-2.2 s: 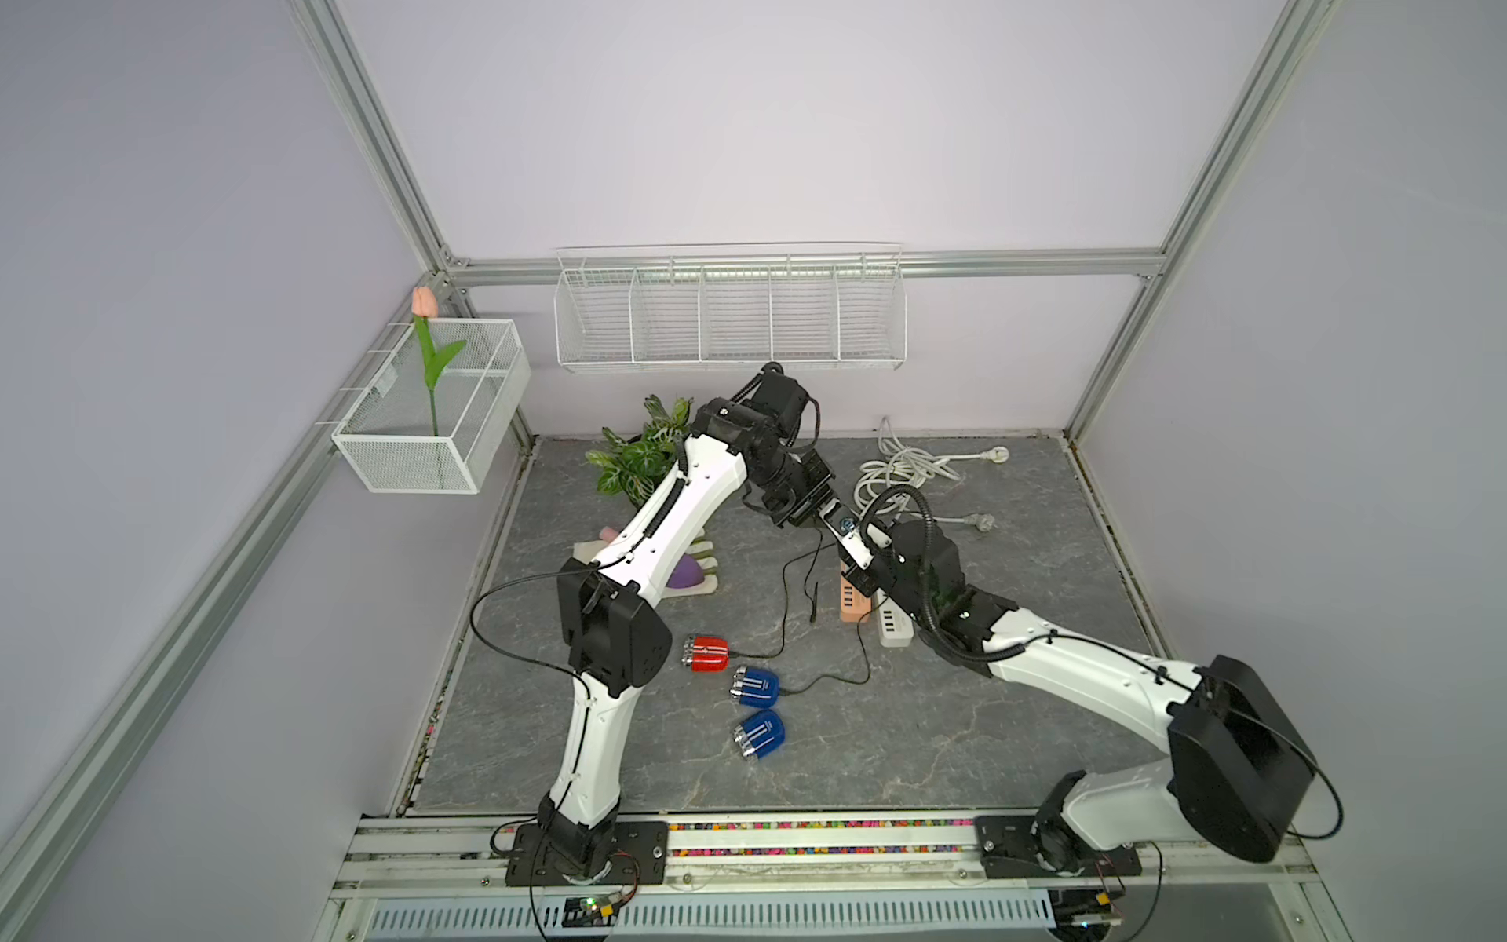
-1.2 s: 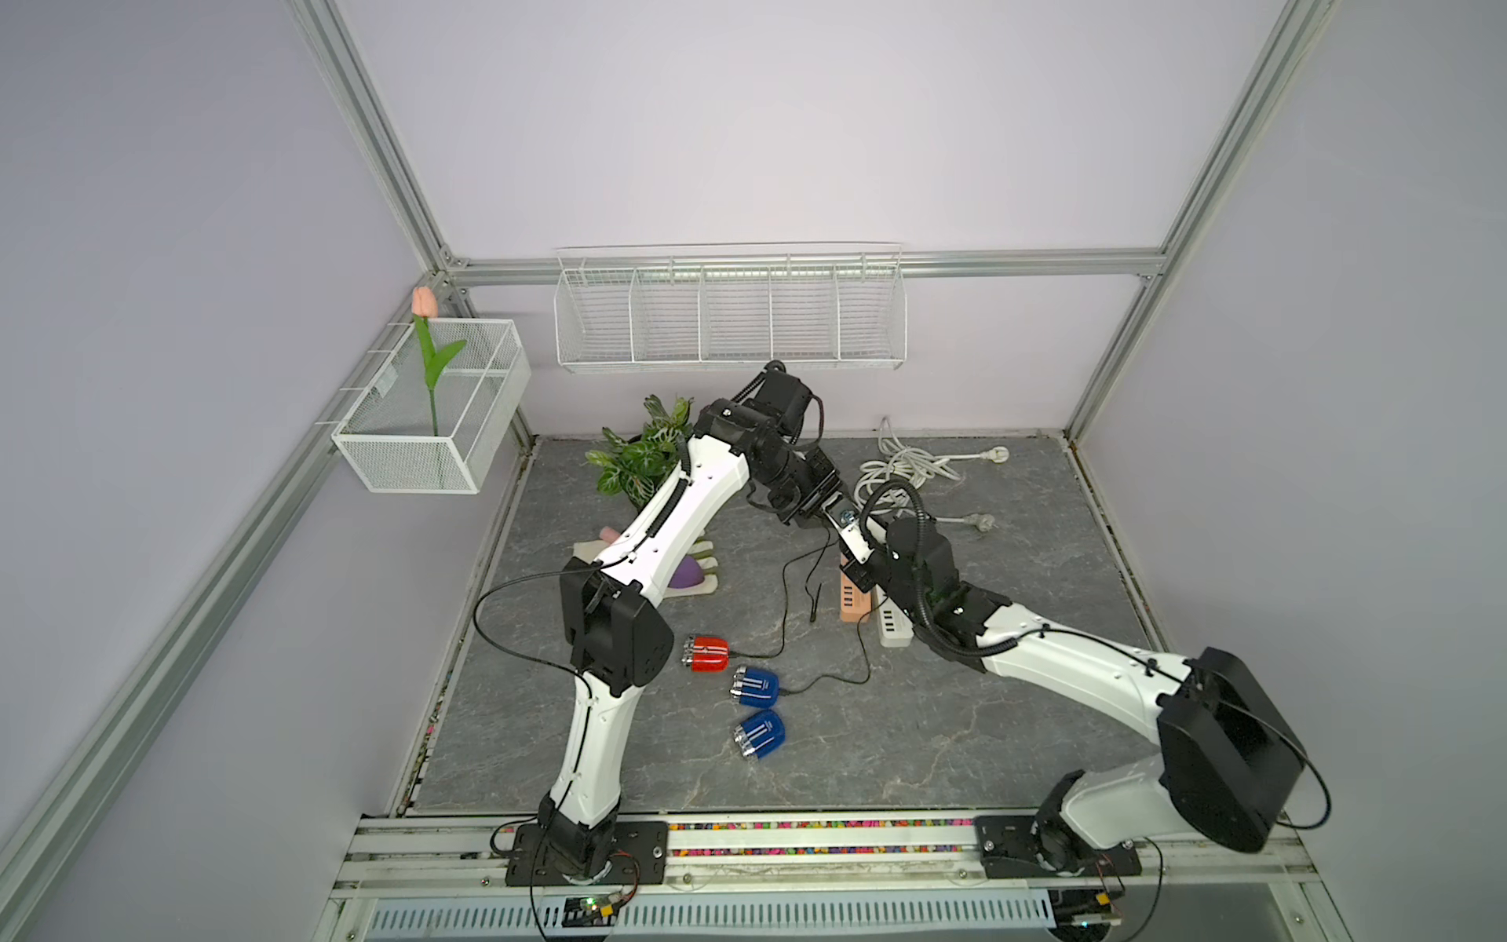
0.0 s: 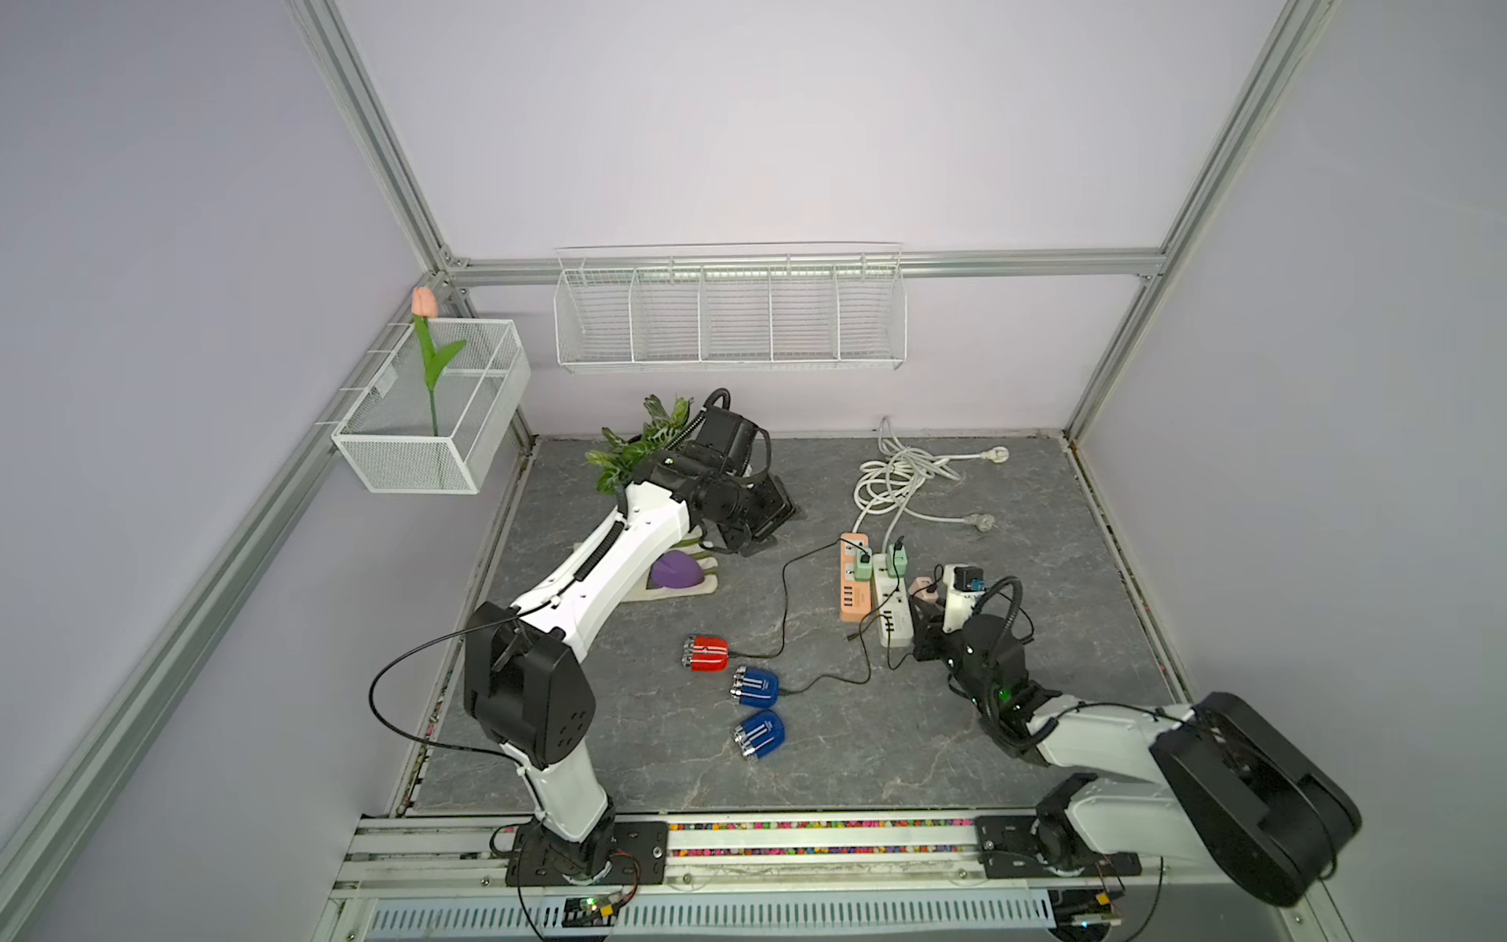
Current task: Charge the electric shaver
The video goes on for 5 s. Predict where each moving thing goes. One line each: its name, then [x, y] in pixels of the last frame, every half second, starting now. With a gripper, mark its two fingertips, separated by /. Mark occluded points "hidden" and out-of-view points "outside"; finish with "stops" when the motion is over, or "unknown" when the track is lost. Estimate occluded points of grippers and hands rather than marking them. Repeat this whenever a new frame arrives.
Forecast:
robot's left gripper: [778, 540]/[805, 516] [763, 558]/[789, 536] [757, 563]/[781, 541] [757, 561]/[781, 540] [758, 559]/[782, 539] [756, 555]/[778, 534] [750, 550]/[772, 529] stops
robot's right gripper: [912, 598]/[926, 597] [903, 594]/[916, 594] [900, 584]/[913, 585] [901, 585]/[914, 585] [897, 583]/[911, 583] [899, 588]/[913, 587] [895, 588]/[909, 588] [886, 588]/[901, 588] [882, 587]/[896, 587] [877, 582]/[891, 581] [874, 596]/[906, 594]

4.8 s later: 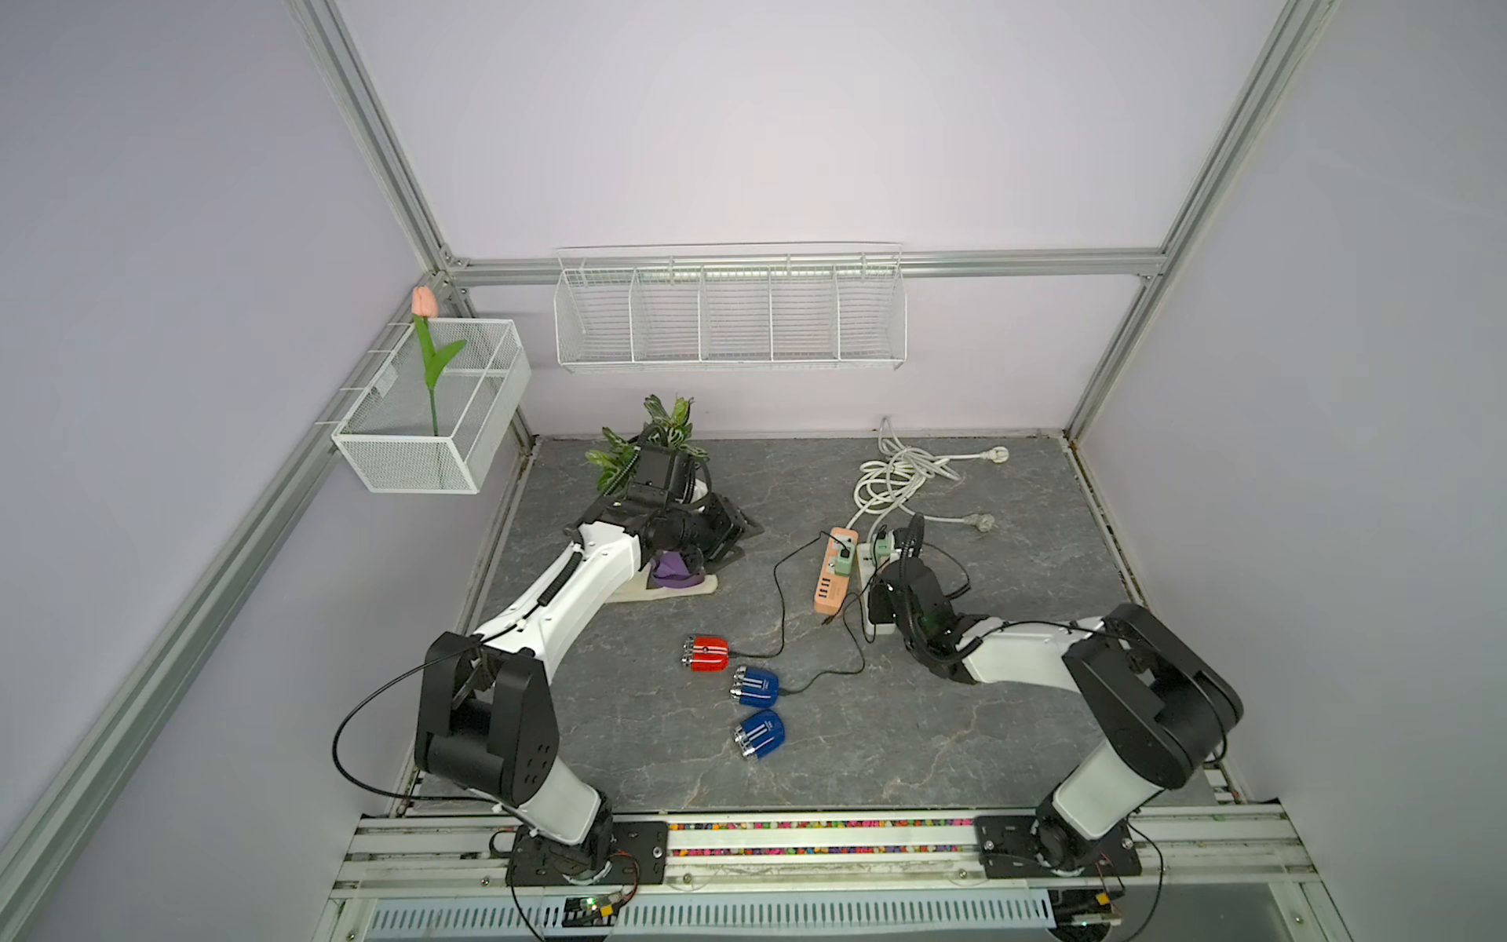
robot's right gripper: [877, 582]/[891, 581] [896, 612]/[936, 610] [892, 614]/[930, 611] [871, 592]/[906, 586] [870, 574]/[893, 571] [877, 572]/[893, 570] [879, 571]/[892, 570] [880, 572]/[892, 570] [882, 576]/[894, 574] [882, 571]/[894, 570] [901, 595]/[928, 596]

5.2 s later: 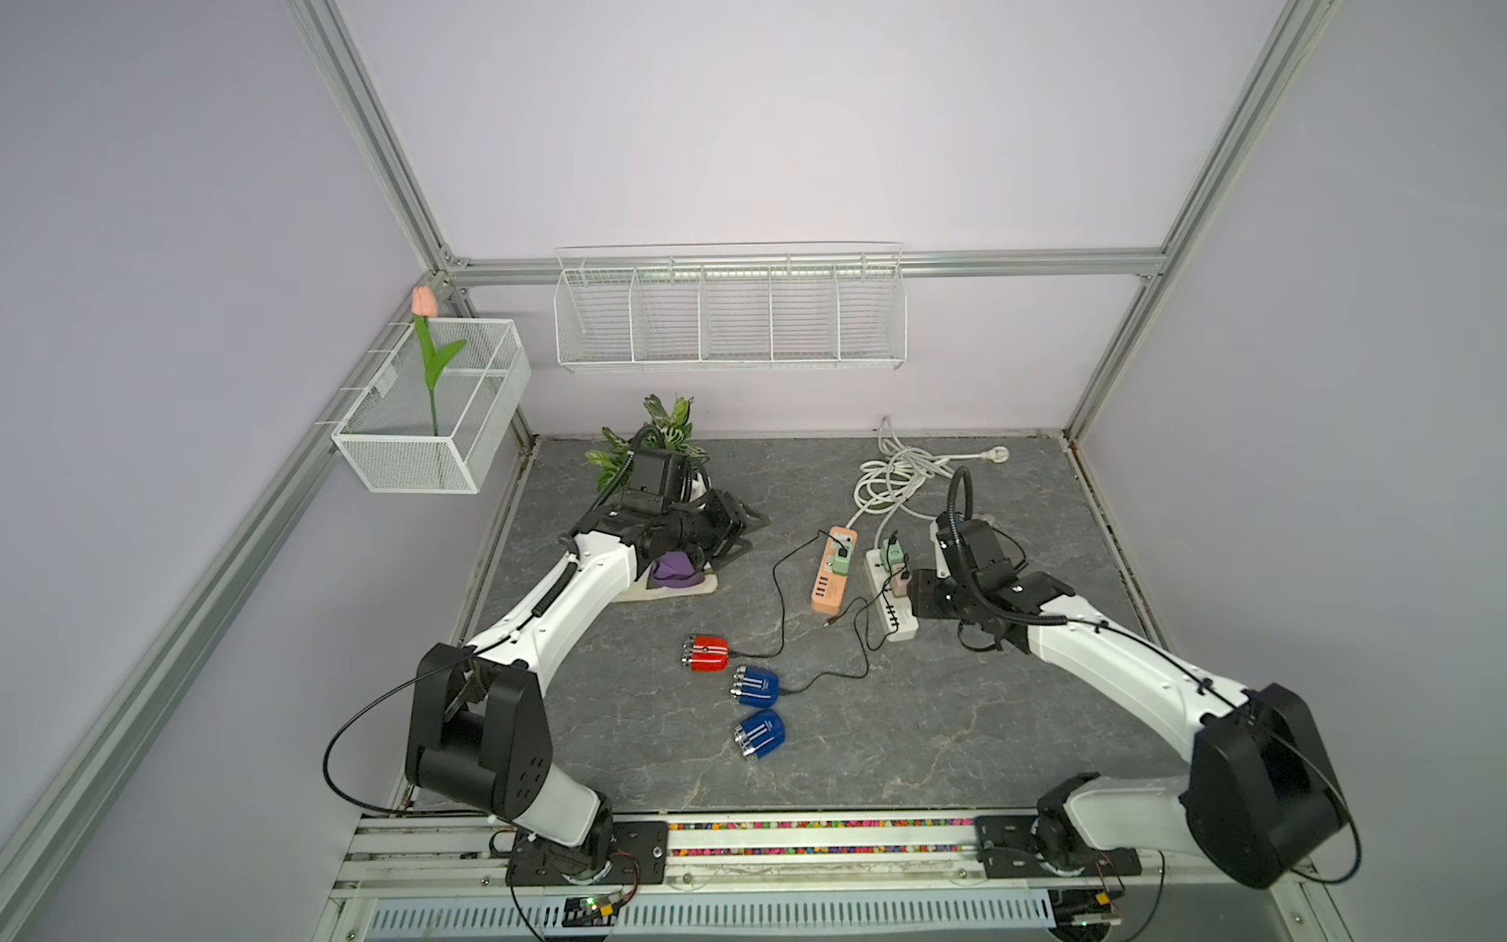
black charging cable: [867, 598] [864, 603] hidden hidden hidden hidden hidden [843, 579] [835, 574] stops
robot's left gripper: [752, 544]/[768, 521] [752, 551]/[767, 527] [749, 566]/[758, 539] [745, 571]/[751, 542] [746, 571]/[752, 542] [747, 569]/[752, 541] [747, 568]/[752, 540] [759, 566]/[764, 538] [816, 576]/[819, 552] [819, 565]/[821, 553] [821, 562]/[822, 558]
robot's right gripper: [909, 589]/[938, 589] [861, 580]/[879, 577] [821, 612]/[839, 619] [836, 612]/[848, 621] [847, 598]/[856, 608] [849, 596]/[856, 605] [851, 602]/[853, 604] [841, 578]/[843, 580] [844, 571]/[845, 574] [842, 560]/[843, 562] [839, 556]/[840, 559]

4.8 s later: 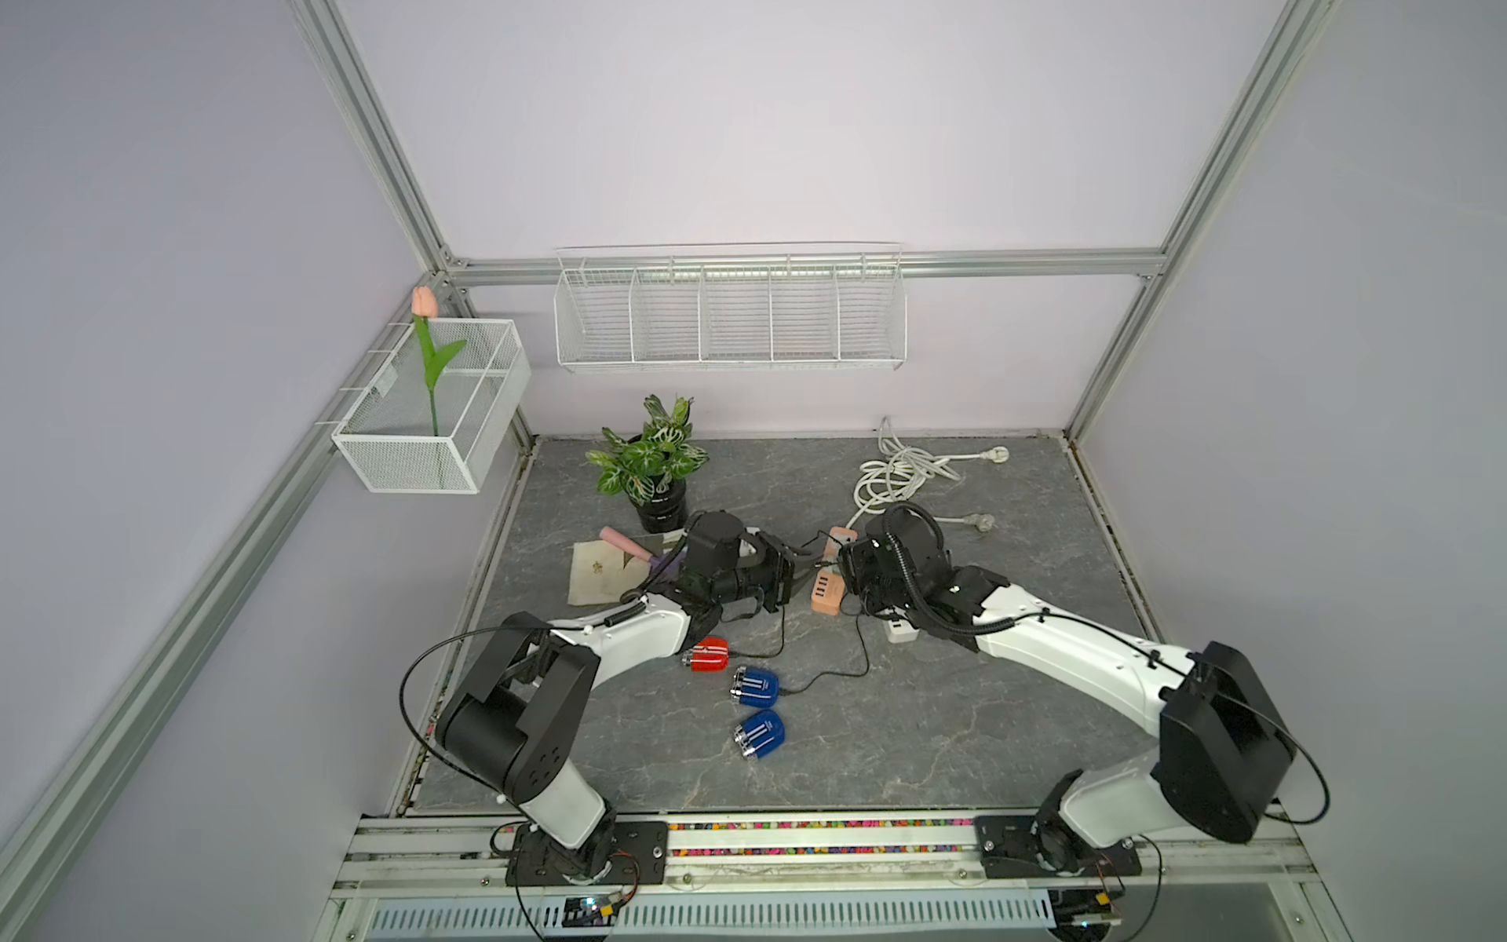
black charging cable: [834, 570] [834, 570] [834, 569] [834, 568] [834, 568] [834, 568] [836, 570] [839, 565] [859, 525] [851, 537] [848, 546]
robot's left gripper: [821, 565]/[822, 556] [821, 559]/[821, 559] [821, 556]/[821, 556] [819, 554]/[819, 554] [819, 555]/[819, 555] [817, 560]/[821, 546] [821, 551]/[822, 546] [811, 549]/[812, 548] [804, 512]/[804, 511] [809, 511]/[809, 509] [814, 498]/[814, 496]
robot's right gripper: [840, 557]/[841, 559] [839, 556]/[840, 559] [834, 550]/[837, 566] [830, 553]/[832, 567] [831, 554]/[831, 558] [835, 553]/[835, 556] [830, 547]/[830, 549] [835, 526]/[837, 556] [876, 496]/[883, 523] [826, 496]/[824, 518] [820, 494]/[818, 510]

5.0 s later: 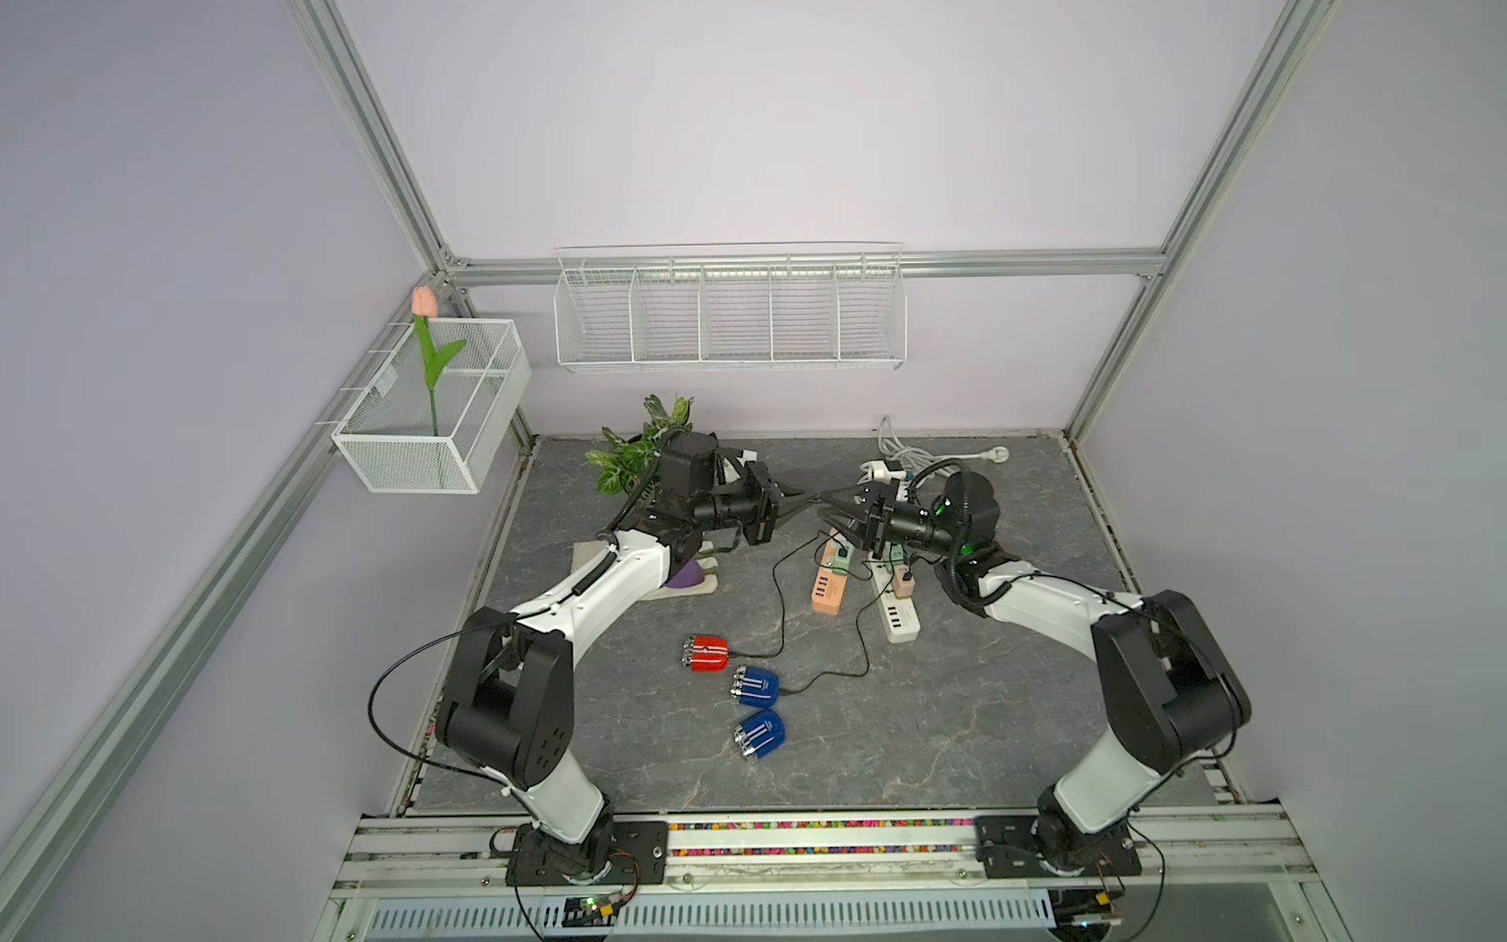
blue electric shaver: [758, 735] [758, 735] [758, 735] [758, 735] [758, 735] [762, 729] [763, 730] [763, 733] [761, 737] [761, 737] [732, 679]
black charging cable: [848, 546] [848, 551] [848, 553] [852, 603] [852, 609] [852, 610] [852, 608] [852, 605] [852, 603] [855, 608] [843, 620]
robot's left gripper: [814, 498]/[814, 496] [814, 499]/[815, 498] [807, 515]/[812, 498] [755, 648]/[763, 621] [766, 755]/[783, 715] [756, 744]/[772, 701] [751, 746]/[767, 702] [755, 753]/[771, 711] [753, 762]/[769, 720] [754, 757]/[768, 722] [719, 683]/[725, 643]
robot's right gripper: [820, 494]/[818, 510] [816, 497]/[815, 504] [813, 504]/[813, 506] [822, 561]/[822, 562] [822, 573]/[822, 574] [822, 575]/[822, 576] [822, 568]/[822, 569] [822, 564]/[822, 566] [825, 561]/[825, 562] [827, 567]/[828, 568] [811, 582]/[811, 583]

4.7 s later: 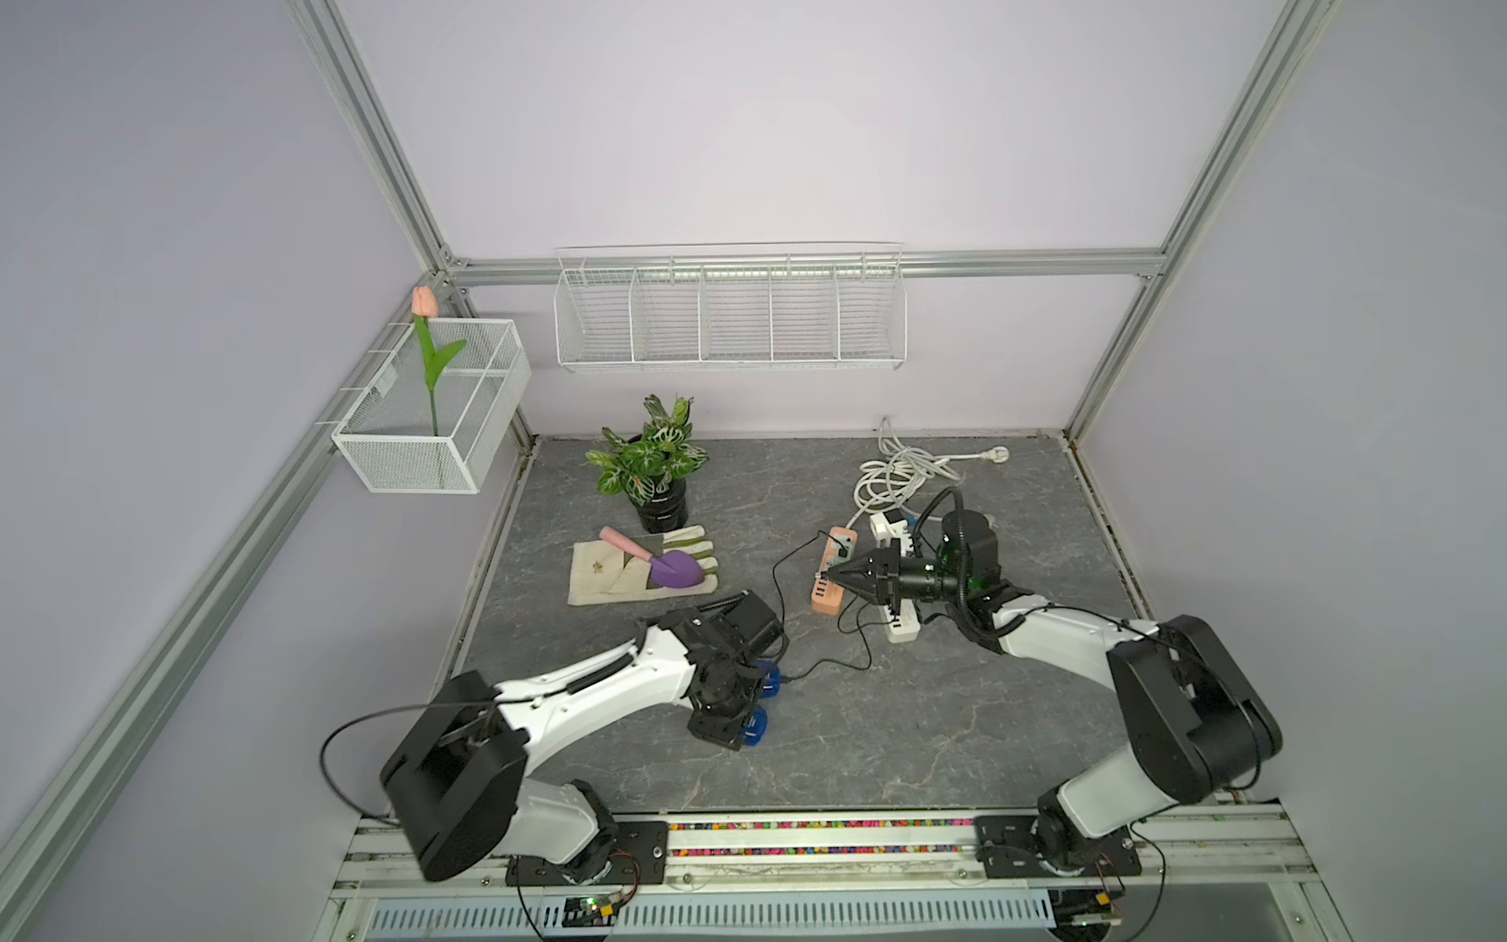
blue electric shaver: [742, 725] [725, 649] [723, 603] [720, 601] [725, 595] [728, 588] stops
black charging cable: [855, 610] [835, 627] [815, 631] [812, 629] [814, 625] stops
robot's left gripper: [735, 745]/[749, 708] [712, 655]/[712, 616] [724, 622]/[722, 585] [724, 620]/[721, 584] [726, 617]/[723, 581] [735, 614]/[732, 578] stops
robot's right gripper: [828, 572]/[828, 574] [794, 593]/[794, 594] [759, 601]/[759, 602] [753, 595]/[754, 596] [756, 590]/[756, 591] [763, 580]/[763, 581] [765, 588]/[766, 589] [766, 578]/[766, 579] stops

